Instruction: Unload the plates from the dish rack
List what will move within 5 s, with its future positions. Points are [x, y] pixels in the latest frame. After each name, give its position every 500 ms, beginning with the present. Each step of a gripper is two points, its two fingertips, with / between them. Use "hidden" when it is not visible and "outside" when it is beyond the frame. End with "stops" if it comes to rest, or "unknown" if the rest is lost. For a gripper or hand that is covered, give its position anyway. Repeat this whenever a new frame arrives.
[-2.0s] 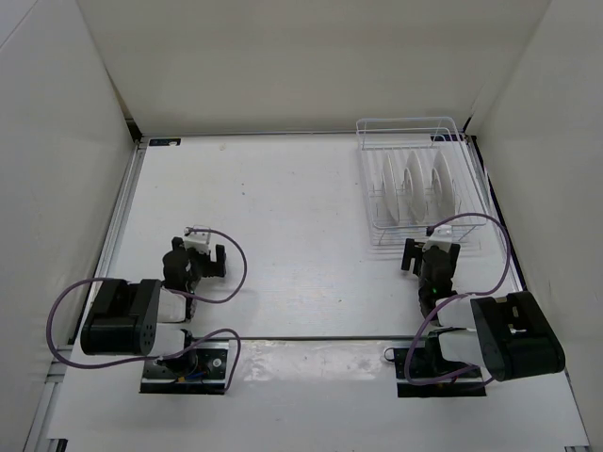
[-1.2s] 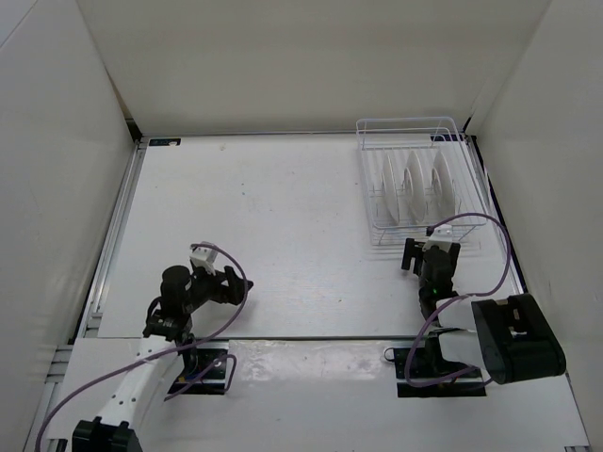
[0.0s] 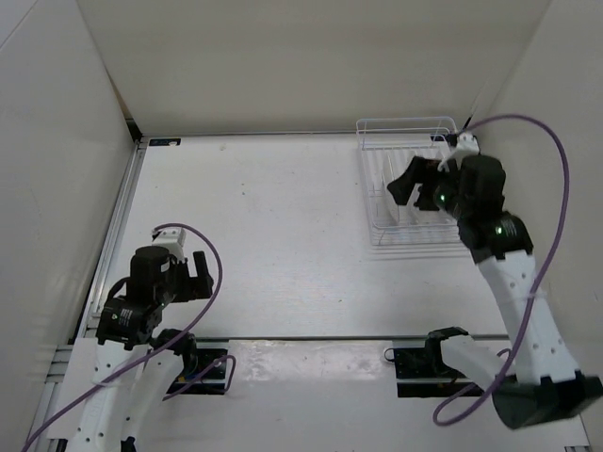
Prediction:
small white plate with thin dark rim: [390, 186] [390, 186] [390, 186] [390, 186] [392, 188] [394, 179] [391, 149] [362, 155] [330, 207] [315, 218] [319, 222]
robot's right gripper: [389, 186]/[417, 188] [383, 160]/[400, 161] [384, 162]/[395, 162] [388, 166]/[396, 166] [389, 170]/[391, 170] [390, 165]/[391, 165] [400, 125]/[401, 125] [341, 142]/[341, 142] [304, 202]/[304, 202] [292, 221]/[296, 218] [282, 227]/[296, 218]

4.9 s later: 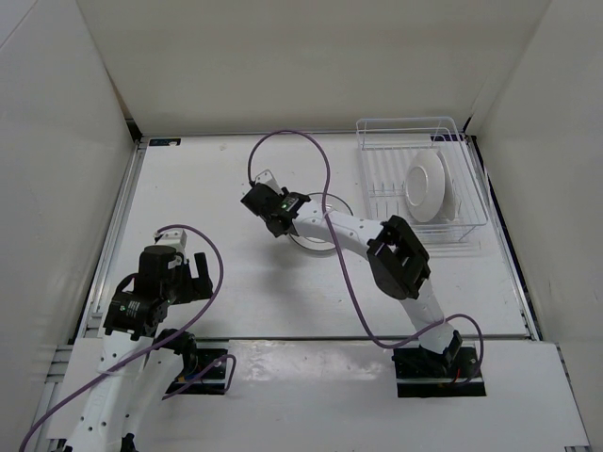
plate with green and red rim: [425, 186] [425, 186] [425, 186] [425, 186] [423, 186] [421, 186] [419, 186] [419, 186] [419, 185] [422, 178] [396, 157]
robot's right gripper: [283, 225]/[297, 217] [322, 190]/[339, 186] [416, 169]/[435, 174] [425, 196]/[442, 203] [431, 192]/[448, 200] [422, 186]/[438, 194] [416, 182]/[429, 189] [420, 159]/[428, 163] [420, 164]/[423, 166] [420, 155]/[421, 155] [393, 135]/[393, 136]

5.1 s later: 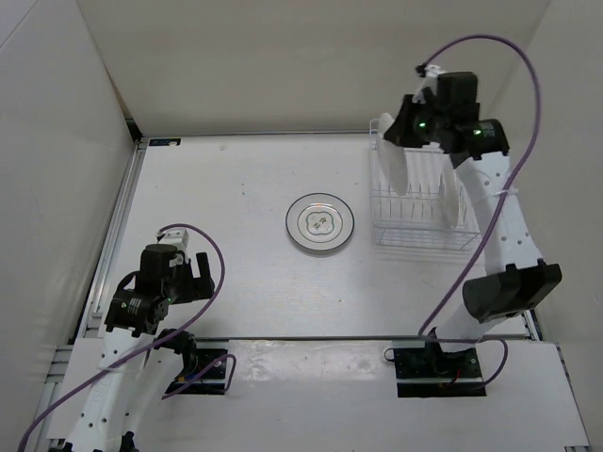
plate with green and red rim: [392, 154] [324, 173] [329, 188] [352, 252] [365, 296] stops
robot's right gripper: [384, 137]/[385, 137] [298, 181]/[298, 181] [301, 189]/[301, 189] [324, 259]/[325, 258] [340, 299]/[340, 298] [334, 300]/[339, 295] [322, 304]/[334, 290] [360, 230]/[393, 218] [434, 160]/[455, 167] [446, 154]/[465, 161] [441, 167]/[452, 171]

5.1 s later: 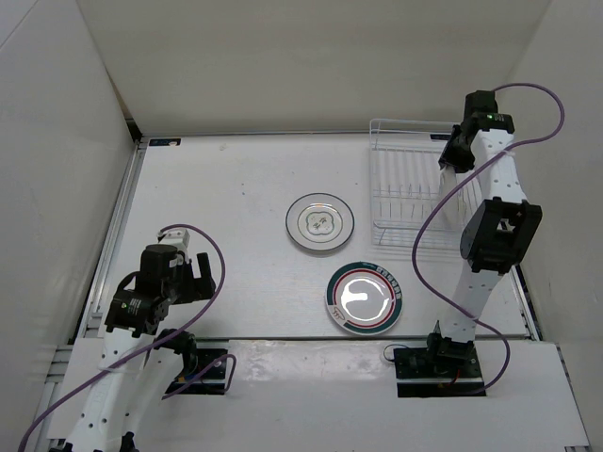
plate with green and red rim: [449, 192] [449, 192] [451, 190] [452, 175] [404, 164] [358, 234] [342, 267] [360, 279] [363, 286] [363, 290] [370, 296]
robot's right gripper: [442, 169]/[451, 172] [445, 169]/[449, 170] [447, 166]/[449, 167] [461, 144]/[462, 145] [378, 143]/[379, 143] [330, 230]/[331, 229] [314, 264]/[315, 263] [338, 274]/[338, 274] [341, 279]/[342, 279] [339, 285]/[351, 280] [337, 290]/[356, 278]

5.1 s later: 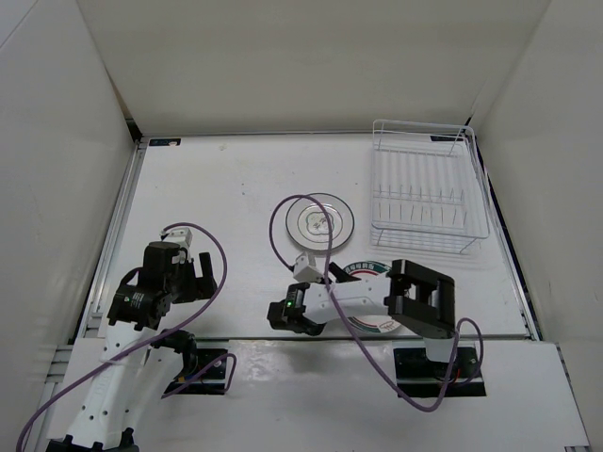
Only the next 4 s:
robot's right gripper: [343, 293]/[362, 279] [337, 298]/[357, 280] [334, 304]/[353, 285] [337, 305]/[359, 287] [323, 312]/[345, 292] [347, 258]/[378, 244] [395, 239]/[431, 240] [415, 245]/[447, 257] [397, 257]/[428, 264]

